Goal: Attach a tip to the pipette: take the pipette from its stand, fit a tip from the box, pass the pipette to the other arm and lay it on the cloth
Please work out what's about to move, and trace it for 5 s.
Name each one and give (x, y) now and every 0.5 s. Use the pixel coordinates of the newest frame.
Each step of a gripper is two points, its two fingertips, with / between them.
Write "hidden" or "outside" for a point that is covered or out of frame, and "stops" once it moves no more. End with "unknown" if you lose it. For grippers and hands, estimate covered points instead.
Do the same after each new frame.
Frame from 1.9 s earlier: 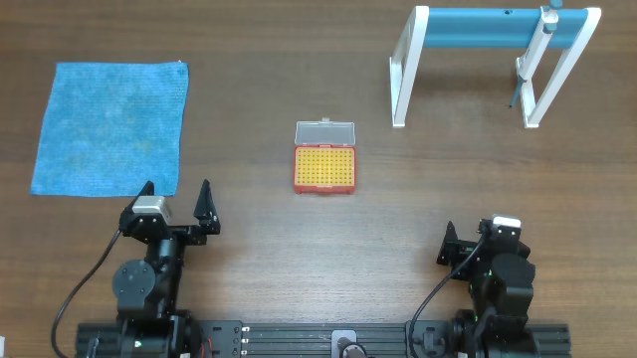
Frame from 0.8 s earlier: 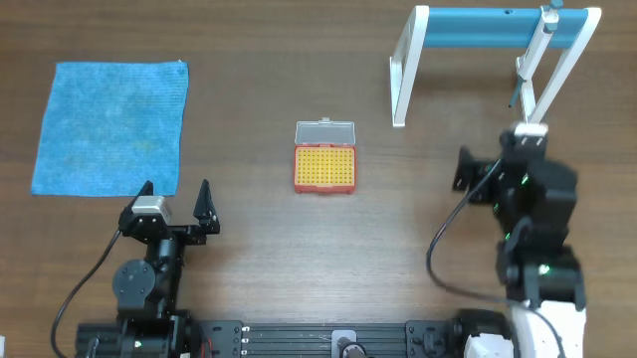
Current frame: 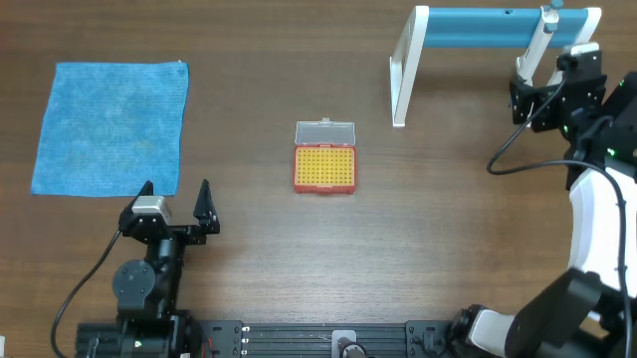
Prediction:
white and blue pipette: (536, 49) (536, 49) (536, 49) (537, 49) (538, 48) (538, 48) (538, 48) (547, 40) (504, 32) (408, 71) (328, 116)
robot's right gripper: (514, 80)/(564, 71) (516, 65)/(564, 59) (511, 58)/(556, 53) (517, 56)/(548, 53) (525, 55)/(540, 54) (530, 55)/(536, 54) (530, 55)/(535, 54) (539, 46)/(544, 45) (528, 29)/(534, 27) (375, 91)/(378, 87) (316, 127)/(317, 123)

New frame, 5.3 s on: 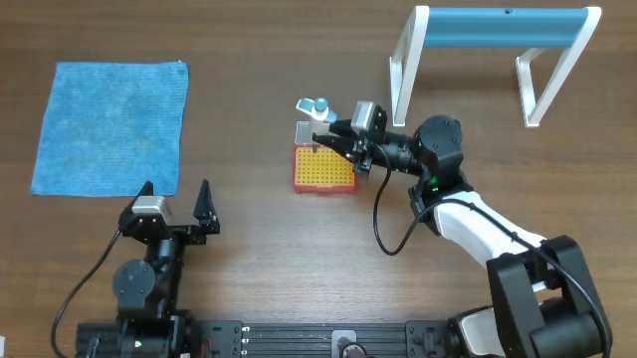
white and blue pipette: (318, 121) (322, 134) (323, 134) (323, 135) (321, 136) (320, 137) (320, 137) (320, 137) (321, 136) (323, 131) (324, 113)
yellow pipette tip: (322, 165) (322, 165) (322, 165) (322, 165) (322, 165) (322, 165) (322, 165) (322, 165) (322, 165) (322, 162) (322, 150)
robot's right gripper: (315, 131)/(316, 128) (322, 139)/(323, 136) (321, 141)/(322, 138) (321, 142)/(322, 139) (321, 142)/(322, 139) (319, 144)/(320, 141) (319, 144)/(320, 141) (319, 143)/(320, 141) (320, 143)/(321, 140) (321, 141)/(322, 138) (326, 131)/(327, 128)

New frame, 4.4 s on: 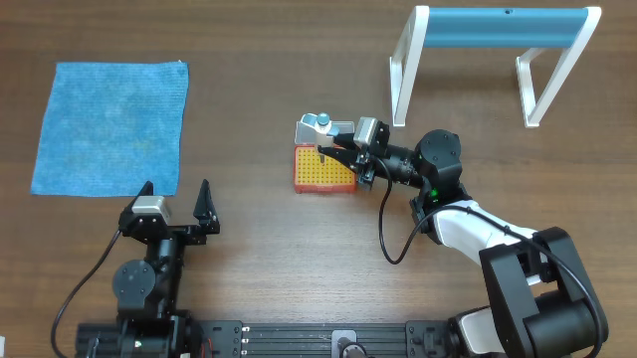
white and blue pipette: (322, 134) (324, 116) (325, 98) (318, 65) (315, 72) (315, 82) (314, 84) (314, 86) (306, 97) (301, 106) (297, 109)
yellow pipette tip: (322, 164) (322, 152) (322, 140) (314, 120) (313, 142) (315, 161) (314, 164) (314, 166) (309, 179) (306, 191) (303, 196)
robot's left gripper: (153, 178)/(204, 177) (153, 178)/(204, 177) (153, 178)/(204, 177) (153, 178)/(204, 177) (153, 178)/(204, 177) (153, 178)/(204, 177) (156, 179)/(204, 176) (181, 181)/(192, 170) (190, 166)/(203, 179) (235, 73)/(243, 98) (296, 88)/(285, 128)
robot's right gripper: (321, 141)/(322, 138) (325, 135)/(326, 132) (324, 108)/(325, 105) (316, 71)/(317, 67) (313, 87)/(314, 84) (314, 98)/(315, 96) (314, 98)/(315, 96) (314, 101)/(315, 98) (308, 112)/(308, 109) (301, 121)/(301, 119) (301, 123)/(301, 121)

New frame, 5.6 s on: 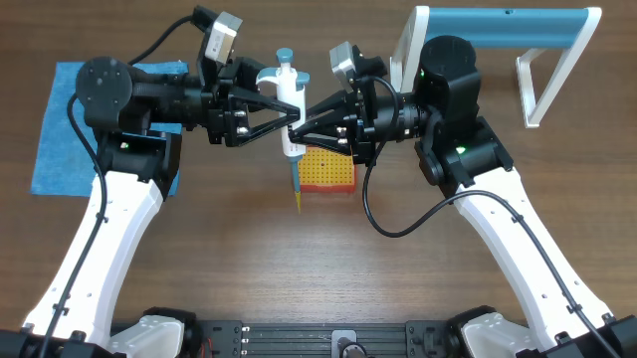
white and blue pipette: (290, 113) (289, 111) (288, 112) (288, 112) (282, 109) (260, 94) (257, 78) (247, 83) (199, 112) (140, 126) (98, 103)
yellow pipette tip: (299, 201) (293, 196) (288, 205) (289, 208) (286, 208) (275, 197) (287, 181) (280, 183) (223, 216) (152, 235) (110, 197)
robot's left gripper: (305, 86)/(300, 109) (304, 90)/(301, 104) (303, 93)/(302, 102) (303, 90)/(302, 99) (302, 89)/(301, 98) (272, 74)/(271, 82) (265, 44)/(266, 50) (250, 49)/(255, 49) (193, 76)/(203, 75) (141, 96)/(153, 94) (92, 89)/(102, 86)
robot's right gripper: (292, 130)/(291, 127) (288, 128)/(288, 125) (287, 129)/(287, 126) (286, 143)/(285, 116) (317, 122)/(320, 86) (382, 93)/(403, 81) (447, 82)/(495, 71) (479, 89)/(534, 84) (490, 101)/(549, 96) (488, 134)/(547, 128) (477, 162)/(529, 162)

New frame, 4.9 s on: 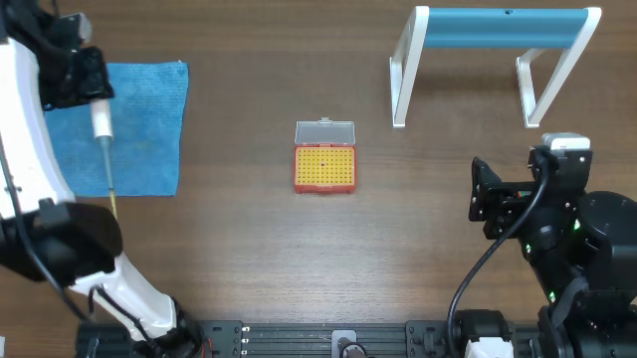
white and blue pipette: (101, 106) (87, 87) (130, 95) (145, 98) (148, 101) (148, 102) (148, 102) (148, 102) (145, 102) (139, 103) (139, 103)
yellow pipette tip: (113, 204) (95, 171) hidden (139, 161) (142, 163) (142, 164) (142, 165) (141, 165) (137, 166) stops
robot's left gripper: (99, 88)/(110, 85) (85, 69)/(95, 68) (132, 73)/(141, 73) (147, 75)/(156, 75) (150, 78)/(159, 78) (150, 77)/(159, 77) (145, 77)/(164, 77) (134, 84)/(176, 83) (85, 9)/(149, 17) outside/(83, 107) outside

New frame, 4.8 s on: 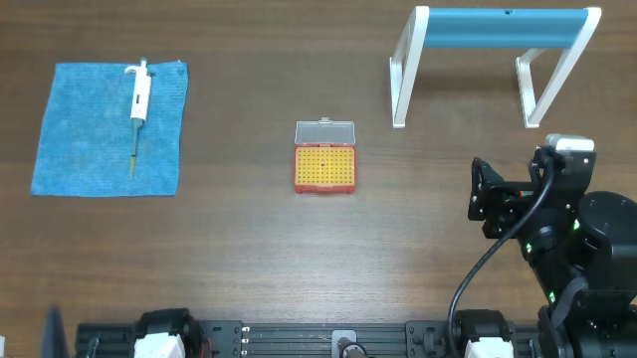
robot's left gripper: outside/(42, 294) outside/(52, 292) (57, 171)/(147, 181) (112, 163)/(183, 175) (120, 168)/(177, 165) (150, 179)/(200, 176) stops
robot's right gripper: (477, 161)/(529, 163) (477, 161)/(529, 163) (477, 161)/(528, 163) (477, 161)/(528, 163) (477, 161)/(528, 163) (477, 161)/(528, 163) (477, 161)/(528, 163) (477, 161)/(528, 163) (500, 147)/(556, 151) (467, 170)/(522, 175) (444, 185)/(495, 184)

